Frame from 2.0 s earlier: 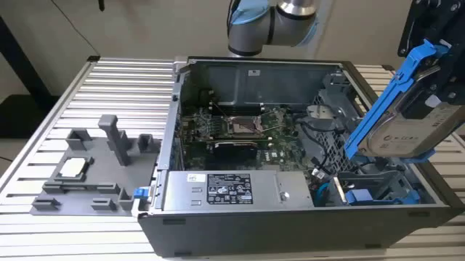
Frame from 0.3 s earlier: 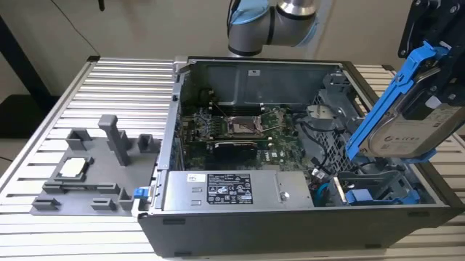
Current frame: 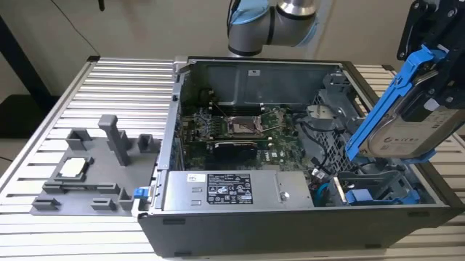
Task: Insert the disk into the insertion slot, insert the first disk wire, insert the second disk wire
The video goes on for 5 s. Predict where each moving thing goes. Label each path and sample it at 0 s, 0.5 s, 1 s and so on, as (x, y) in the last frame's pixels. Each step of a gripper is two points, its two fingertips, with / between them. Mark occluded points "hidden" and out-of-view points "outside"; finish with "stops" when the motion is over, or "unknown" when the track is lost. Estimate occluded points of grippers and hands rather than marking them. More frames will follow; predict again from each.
hard disk in blue caddy: (420, 111) (419, 113) (418, 115) (417, 118) (416, 122) (416, 128) (415, 132) (414, 135) (412, 138) (409, 142) (406, 146)
gripper: (399, 104)/(411, 118) (397, 106)/(408, 120) (395, 109)/(406, 122) (394, 111)/(405, 125) (394, 116)/(404, 130) (395, 121)/(405, 136) (395, 126)/(405, 140) (394, 129)/(404, 143) (392, 131)/(402, 146) (389, 136)/(399, 150) (387, 139)/(397, 154)

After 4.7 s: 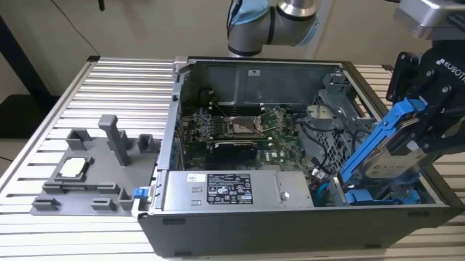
hard disk in blue caddy: (408, 144) (405, 148) (402, 152) (400, 155) (397, 159) (394, 162) (391, 166) (388, 170) (383, 175) (377, 181) (372, 188)
gripper: (388, 137)/(398, 151) (386, 141)/(396, 155) (385, 144)/(394, 158) (383, 147)/(392, 161) (380, 151)/(389, 165) (377, 155)/(385, 169) (373, 159)/(380, 172) (370, 162)/(377, 176) (369, 163)/(376, 177) (369, 163)/(376, 177) (367, 158)/(380, 181)

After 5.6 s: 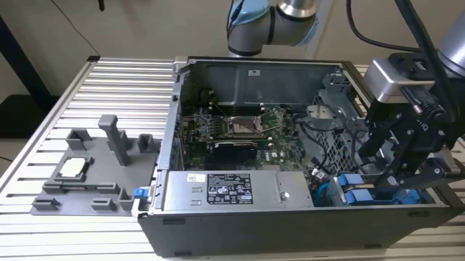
gripper: (367, 155)/(383, 183) (369, 153)/(386, 182) (371, 146)/(387, 175) (376, 142)/(392, 171) (375, 142)/(392, 170) (379, 142)/(397, 170) (384, 141)/(403, 169) stops

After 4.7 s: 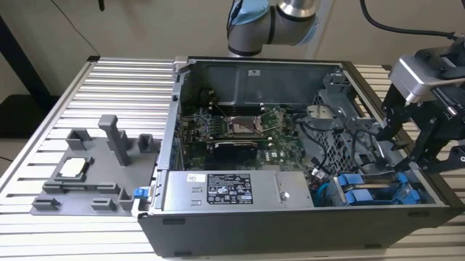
gripper: (384, 139)/(402, 166) (384, 139)/(402, 166) (384, 137)/(402, 165) (383, 134)/(401, 161) (385, 134)/(405, 161) (391, 134)/(411, 161) (392, 134)/(412, 161) (394, 135)/(415, 162) stops

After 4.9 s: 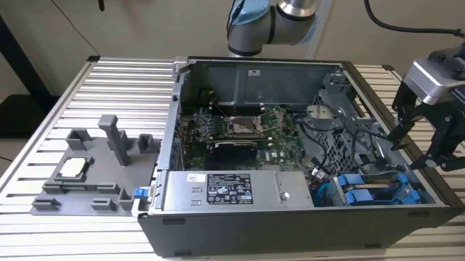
gripper: (396, 137)/(418, 164) (397, 137)/(418, 164) (398, 139)/(417, 163) (402, 145)/(411, 157) (404, 148)/(409, 154) (405, 148)/(409, 154) (404, 149)/(408, 154) (401, 151)/(405, 157) (395, 153)/(398, 159) (394, 156)/(397, 162) (393, 160)/(397, 165)

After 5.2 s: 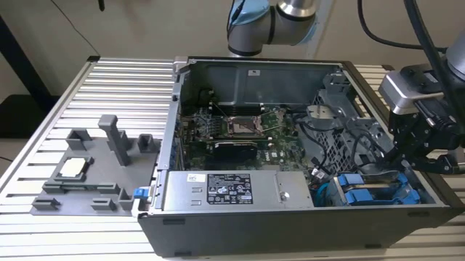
gripper: (394, 160)/(397, 165) (393, 162)/(396, 167) (392, 165)/(395, 170) (390, 167)/(393, 172) (389, 168)/(392, 173) (389, 169)/(392, 174) stops

